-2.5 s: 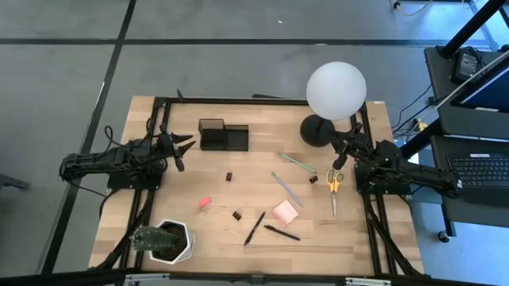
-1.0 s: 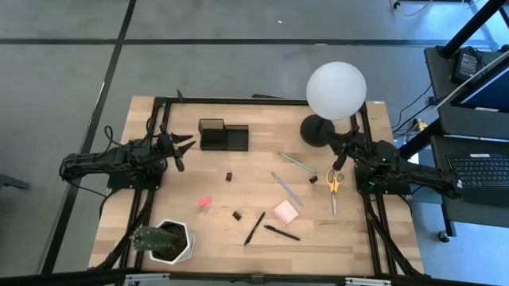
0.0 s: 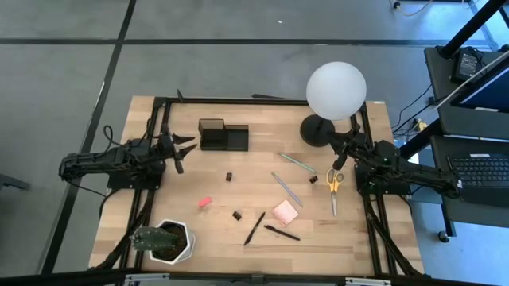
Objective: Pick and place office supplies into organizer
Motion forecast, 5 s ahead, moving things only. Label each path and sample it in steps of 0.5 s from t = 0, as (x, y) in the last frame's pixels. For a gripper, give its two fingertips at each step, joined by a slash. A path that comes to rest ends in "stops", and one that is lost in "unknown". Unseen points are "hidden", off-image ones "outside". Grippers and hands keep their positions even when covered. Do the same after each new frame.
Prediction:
robot's left gripper: (196, 139)/(198, 145) (208, 150)/(208, 161) (219, 165)/(217, 175) (214, 186)/(213, 195) (209, 197)/(209, 205) (208, 197)/(207, 206) (203, 199)/(202, 208) (203, 198)/(202, 206) stops

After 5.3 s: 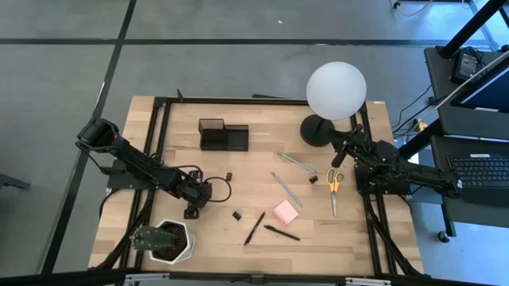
robot's left gripper: (201, 196)/(200, 202) (205, 196)/(204, 201) (217, 173)/(217, 177) (219, 151)/(219, 155) (216, 140)/(216, 144) stops

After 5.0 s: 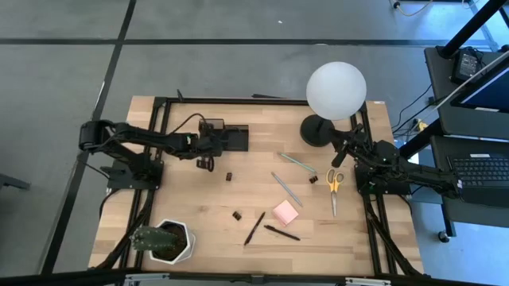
robot's left gripper: (215, 141)/(214, 145) (216, 140)/(216, 144) (219, 141)/(219, 145) (217, 139)/(217, 146) (230, 159)/(230, 167) (234, 172)/(233, 179) (232, 173)/(232, 180) (232, 171)/(232, 179) (232, 173)/(232, 177) (233, 172)/(233, 177) (234, 171)/(235, 173)

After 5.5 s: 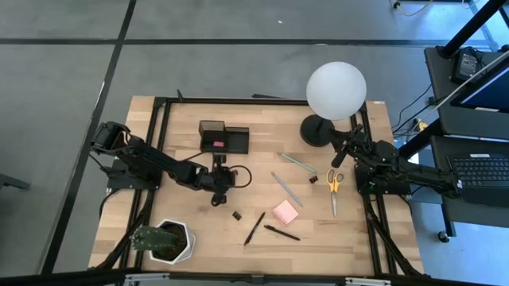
robot's left gripper: (235, 174)/(235, 178) (236, 171)/(236, 178) (236, 171)/(237, 176) (237, 172)/(237, 172) (229, 162)/(229, 162) (216, 149)/(216, 149) (211, 143)/(211, 143) (211, 139)/(211, 139) (210, 142)/(210, 142) (210, 142)/(211, 144) (223, 143)/(223, 146)

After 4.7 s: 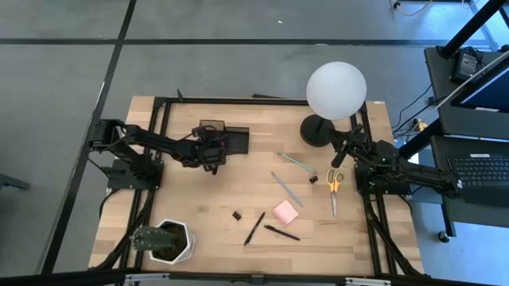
black binder clip: (237, 215) (237, 215) (237, 215) (237, 215) (237, 215) (237, 215) (237, 215) (237, 215) (233, 201) hidden hidden
robot's left gripper: (212, 141)/(213, 145) (232, 157)/(232, 162) (240, 203)/(238, 207) (243, 213)/(240, 217) (243, 211)/(239, 218) (242, 208)/(238, 215) (241, 214)/(238, 219) (240, 215)/(239, 217) (236, 206)/(236, 206) (226, 152)/(226, 152) (222, 145)/(222, 145)

